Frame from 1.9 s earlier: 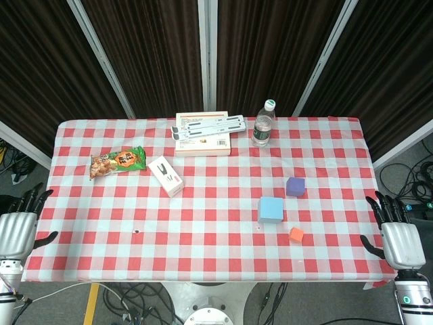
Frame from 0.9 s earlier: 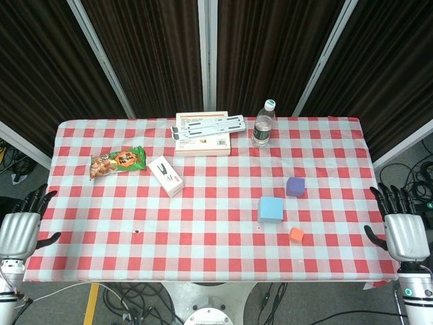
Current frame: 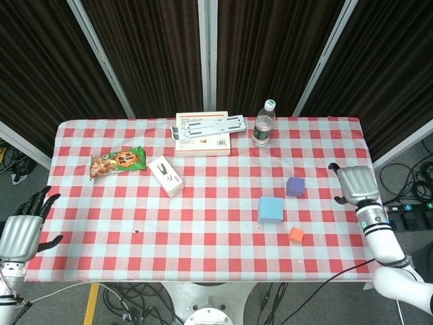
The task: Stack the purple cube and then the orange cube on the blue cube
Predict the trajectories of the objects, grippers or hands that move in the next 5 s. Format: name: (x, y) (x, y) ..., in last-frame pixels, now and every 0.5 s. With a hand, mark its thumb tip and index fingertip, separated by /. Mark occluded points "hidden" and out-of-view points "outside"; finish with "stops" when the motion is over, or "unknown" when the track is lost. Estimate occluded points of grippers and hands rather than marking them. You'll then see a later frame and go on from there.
purple cube: (296, 187) (296, 187) (296, 187) (296, 187) (296, 187) (298, 184) (296, 187) (284, 199) (277, 204) (275, 205) (275, 207)
left hand: (62, 236)/(60, 195) (62, 238)/(60, 197) (62, 239)/(62, 198) (59, 238)/(58, 198) (58, 238)/(56, 199) (58, 238)/(57, 199) (58, 237)/(55, 198) (55, 236)/(51, 197) (53, 236)/(49, 197) (51, 236)/(47, 196) (51, 236)/(46, 196)
right hand: (335, 198)/(329, 167) (312, 196)/(310, 171) (300, 196)/(298, 173) (298, 196)/(297, 175) (298, 196)/(297, 177) (301, 193)/(299, 173) (300, 197)/(297, 176) (288, 209)/(285, 188) (281, 214)/(277, 192) (279, 215)/(275, 194) (278, 217)/(275, 195)

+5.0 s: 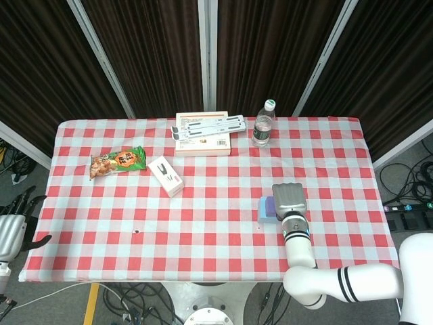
right hand: (278, 217)/(275, 195) (278, 217)/(275, 194) (279, 215)/(274, 184) (312, 220)/(311, 191) (309, 238)/(308, 215) (305, 243)/(304, 223) (303, 242)/(304, 223) (302, 243)/(303, 224) (299, 243)/(300, 225) stops

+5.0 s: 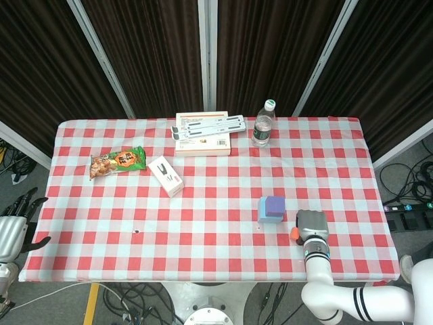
orange cube: (297, 234) (302, 224) (290, 204) (280, 203) stops
left hand: (50, 238)/(47, 198) (50, 237)/(47, 198) (51, 236)/(48, 197) (50, 236)/(47, 196) (50, 236)/(47, 196) (50, 236)/(47, 196) (49, 236)/(46, 196) (49, 235)/(47, 196) (49, 234)/(47, 195) (48, 231)/(44, 191) (45, 227)/(41, 187)
right hand: (297, 242)/(298, 225) (303, 232)/(304, 215) (292, 213)/(292, 195) (282, 210)/(280, 194) (281, 209)/(278, 193) (282, 210)/(279, 194) (281, 209)/(278, 193) (280, 208)/(277, 188) (282, 200)/(279, 179) (310, 186)/(309, 158) (348, 183)/(349, 139)

